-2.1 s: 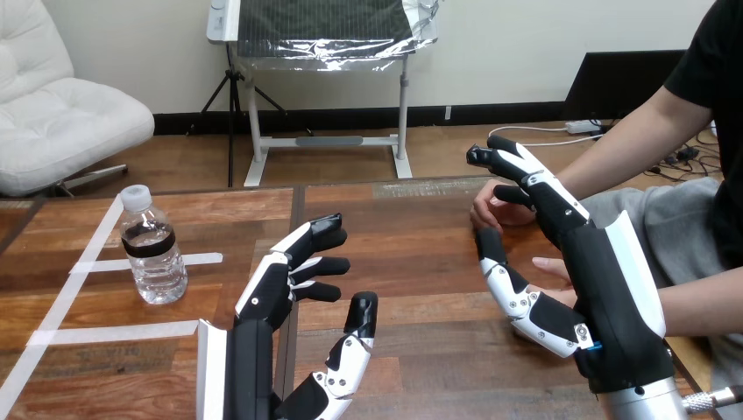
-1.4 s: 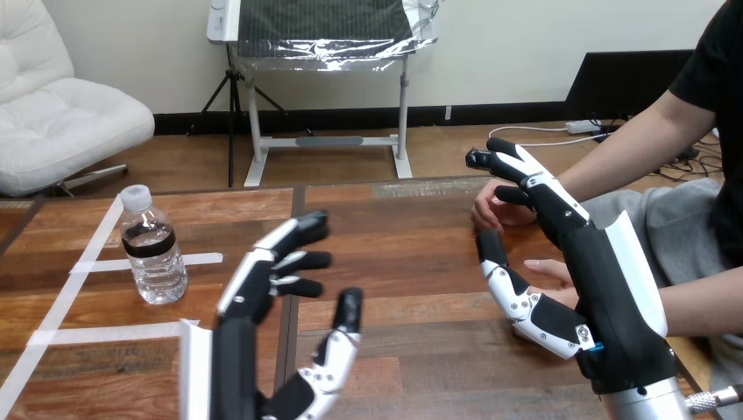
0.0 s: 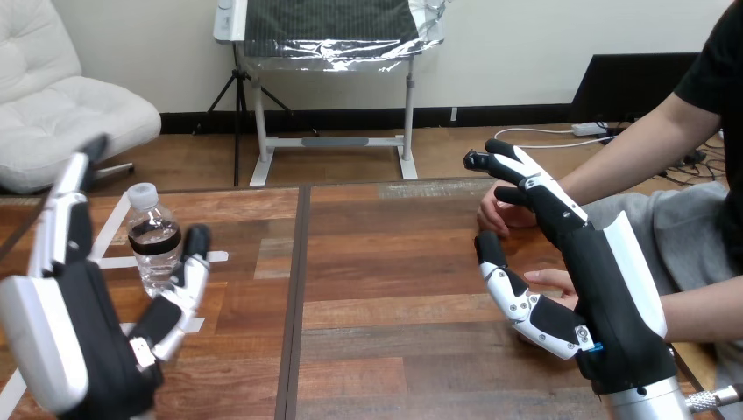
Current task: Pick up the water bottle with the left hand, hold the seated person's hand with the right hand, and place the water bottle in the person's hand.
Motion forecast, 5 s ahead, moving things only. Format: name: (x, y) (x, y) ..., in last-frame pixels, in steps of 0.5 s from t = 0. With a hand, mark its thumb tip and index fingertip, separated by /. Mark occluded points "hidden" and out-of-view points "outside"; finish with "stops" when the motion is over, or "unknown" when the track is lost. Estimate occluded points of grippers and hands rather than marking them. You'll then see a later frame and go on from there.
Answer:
left robot hand: (199, 229)/(104, 139) (172, 223)/(48, 145) (174, 216)/(45, 149) (183, 205)/(58, 146) (197, 210)/(95, 162) (196, 208)/(98, 164) (192, 202)/(95, 164) (186, 202)/(92, 162) (180, 208)/(88, 169) (190, 212)/(103, 179) (200, 217)/(118, 189)
human hand on the right: (524, 275)/(513, 295) (524, 275)/(513, 295) (523, 275)/(514, 292) (521, 275)/(514, 290) (522, 274)/(514, 289) (527, 270)/(515, 287) (527, 269)/(515, 284) (533, 266)/(519, 280) stops

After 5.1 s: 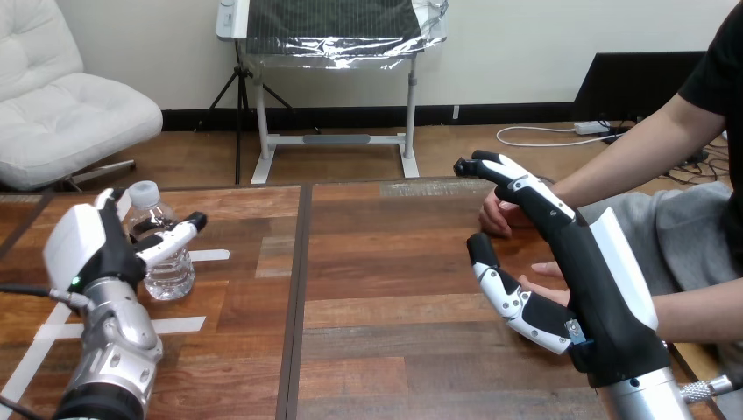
clear water bottle with black band: (160, 244) (160, 244) (160, 244) (161, 244) (169, 248) (178, 254) (181, 257) (183, 258) (185, 259) (190, 260) (204, 264)
left robot hand: (202, 218)/(121, 191) (210, 217)/(127, 194) (212, 218)/(132, 197) (215, 222)/(137, 200) (214, 234)/(147, 208) (215, 252)/(158, 216) (218, 257)/(163, 219) (220, 258)/(166, 220) (222, 259)/(169, 221) (226, 261)/(174, 224) (238, 264)/(186, 228)
right robot hand: (476, 238)/(456, 168) (474, 239)/(453, 171) (475, 238)/(452, 171) (476, 237)/(452, 171) (477, 237)/(452, 174) (483, 237)/(456, 176) (487, 237)/(460, 178) (491, 237)/(463, 179) stops

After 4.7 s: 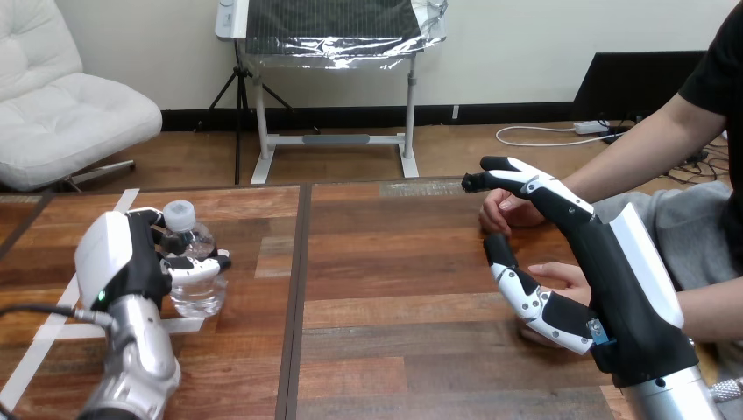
clear water bottle with black band: (193, 261) (211, 266) (230, 271) (244, 278) (257, 285) (274, 288) (291, 284) (303, 271) (317, 248) (330, 219) (339, 200)
left robot hand: (228, 262)/(176, 225) (245, 265)/(193, 230) (263, 269)/(214, 235) (278, 278)/(229, 239) (292, 287)/(243, 244) (310, 292)/(259, 246) (329, 288)/(281, 240) (343, 278)/(300, 227) (360, 261)/(322, 204) (380, 234)/(338, 170) (396, 218)/(352, 148)
right robot hand: (493, 238)/(463, 182) (493, 238)/(463, 183) (492, 239)/(463, 183) (487, 248)/(467, 181) (481, 260)/(472, 177) (479, 305)/(479, 200) (510, 331)/(508, 214) (544, 347)/(544, 227) (585, 369)/(571, 247) (623, 350)/(600, 233) (645, 332)/(615, 220)

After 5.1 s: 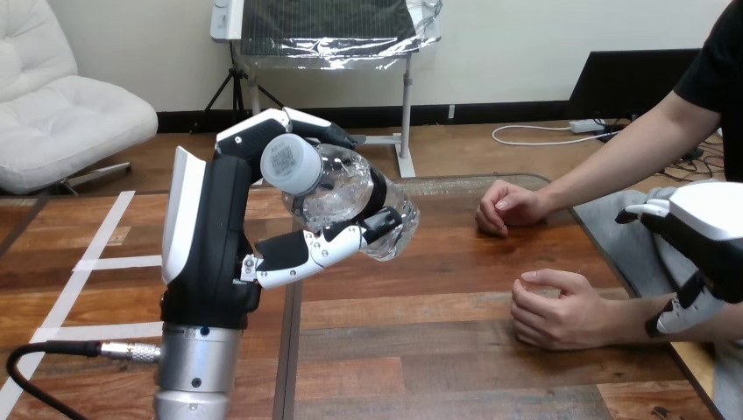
clear water bottle with black band: (340, 196) (340, 203) (339, 204) (339, 207) (339, 210) (338, 211) (337, 212) (336, 214) (334, 217) (332, 219) (326, 217)
left robot hand: (399, 216)/(355, 144) (398, 223)/(355, 151) (397, 224)/(354, 152) (397, 227)/(353, 155) (397, 230)/(353, 158) (396, 231)/(352, 159) (395, 232)/(351, 160) (394, 233)/(350, 162) (392, 237)/(347, 166) (390, 239)/(345, 168) (384, 236)/(340, 166)
right robot hand: (649, 328)/(618, 218) (650, 345)/(609, 242) (650, 362)/(605, 269) (651, 371)/(605, 283) (652, 378)/(607, 295) (652, 378)/(612, 296) (651, 377)/(617, 298) (651, 374)/(619, 298) (650, 366)/(620, 297) (643, 360)/(618, 297) (637, 356)/(617, 296)

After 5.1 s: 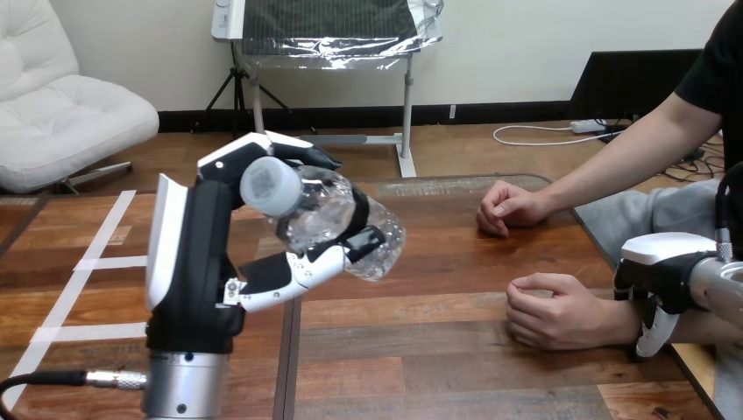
right robot hand: (636, 355)/(616, 296) (636, 355)/(615, 295) (633, 352)/(611, 293) (630, 350)/(608, 290) (625, 346)/(604, 287) (619, 341)/(601, 284) (612, 338)/(598, 283) (606, 338)/(596, 282) (603, 338)/(595, 281) (601, 336)/(596, 278) (598, 335)/(596, 272)
human hand on the right: (512, 282)/(510, 289) (510, 283)/(507, 290) (508, 283)/(506, 290) (506, 283)/(504, 290) (503, 283)/(501, 290) (498, 283)/(496, 290) (493, 285)/(491, 292) (493, 286)/(492, 292) (496, 282)/(493, 289) (500, 274)/(496, 281) (503, 266)/(497, 271)

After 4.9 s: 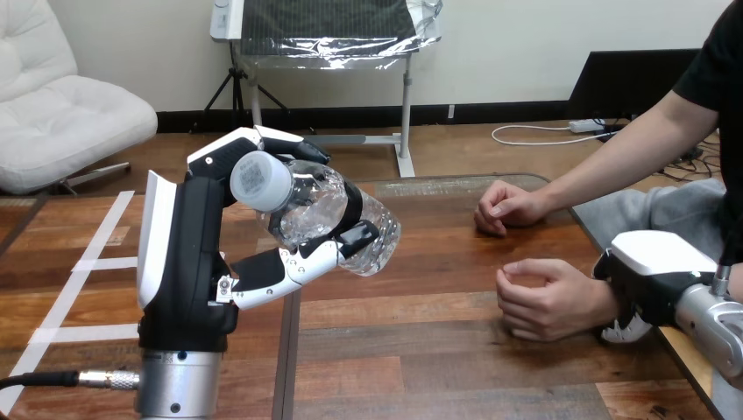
clear water bottle with black band: (317, 212) (322, 213) (327, 211) (348, 207) (368, 202) (389, 197) (411, 198) (445, 200) (476, 209) (501, 217) (504, 218)
left robot hand: (376, 230)/(329, 159) (380, 231)/(333, 160) (385, 229)/(340, 158) (404, 225)/(361, 153) (423, 221)/(381, 148) (441, 217)/(402, 144) (464, 218)/(426, 146) (497, 217)/(459, 149) (529, 228)/(489, 154) (554, 239)/(513, 158) (558, 240)/(516, 159)
right robot hand: (600, 334)/(597, 275) (589, 336)/(591, 262) (585, 316)/(590, 240) (579, 300)/(585, 222) (573, 285)/(581, 204) (567, 269)/(577, 186) (555, 261)/(565, 175) (549, 255)/(555, 168) (558, 259)/(549, 173) (569, 264)/(546, 180) (573, 263)/(549, 179)
human hand on the right: (504, 268)/(498, 274) (500, 256)/(495, 261) (496, 236)/(486, 240) (488, 221)/(476, 255) (479, 207)/(465, 270) (471, 193)/(454, 284) (468, 190)/(455, 293) (476, 184)/(465, 298) (495, 187)/(471, 294) (511, 191)/(476, 289) (515, 191)/(479, 285)

